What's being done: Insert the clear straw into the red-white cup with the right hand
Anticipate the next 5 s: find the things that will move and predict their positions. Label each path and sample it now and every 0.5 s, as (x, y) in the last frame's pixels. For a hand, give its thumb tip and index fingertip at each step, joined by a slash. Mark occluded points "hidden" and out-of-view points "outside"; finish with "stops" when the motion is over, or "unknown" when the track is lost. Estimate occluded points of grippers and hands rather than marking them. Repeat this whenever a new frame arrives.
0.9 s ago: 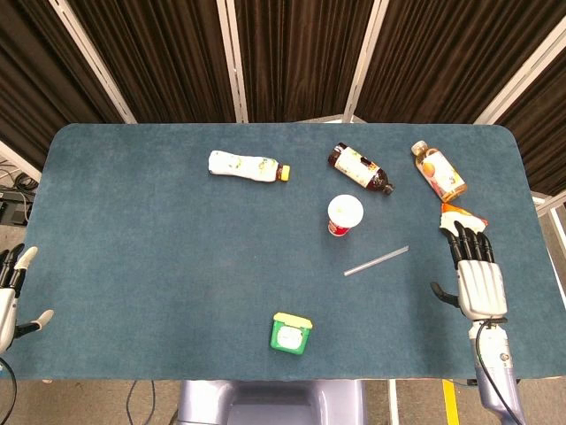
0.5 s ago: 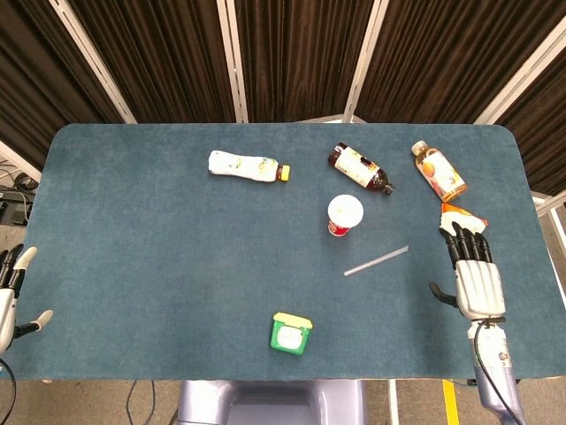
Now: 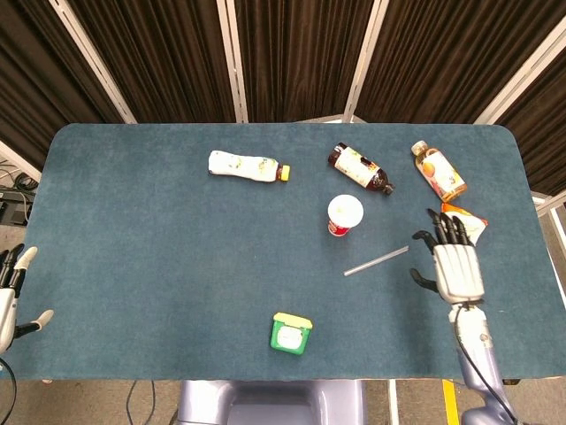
clear straw: (376, 261) (376, 261) (376, 261) (376, 261) (376, 261) (376, 262) (376, 266) (375, 255) (380, 203) (384, 184) (372, 181)
right robot hand: (411, 270)/(414, 236) (376, 268)/(377, 243) (368, 269)/(368, 252) (367, 268)/(366, 256) (366, 268)/(365, 259) (365, 269)/(364, 262) (363, 270)/(363, 264) (362, 259)/(362, 251) (381, 208)/(382, 201) (386, 184)/(386, 178) (371, 184)/(373, 178)

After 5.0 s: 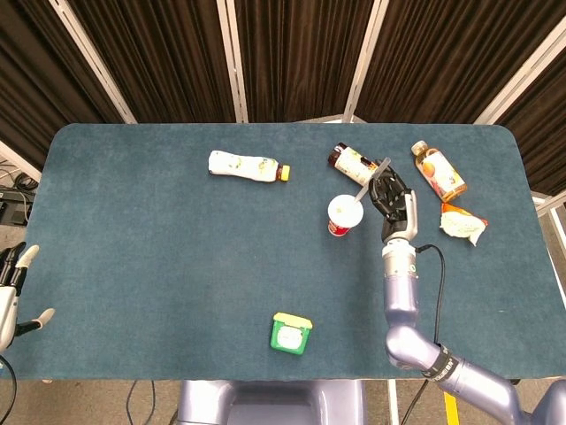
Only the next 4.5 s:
clear straw: (372, 181) (366, 181) (363, 182) (362, 182) (361, 183) (361, 185) (359, 188) hidden hidden hidden
right robot hand: (371, 184)/(373, 178) (365, 184)/(368, 179) (361, 184)/(365, 179) (360, 185)/(365, 180) (360, 186)/(365, 180) (360, 187)/(364, 182) (355, 191)/(361, 184) (344, 201)/(353, 183) (344, 203)/(354, 181) (384, 222)/(408, 175)

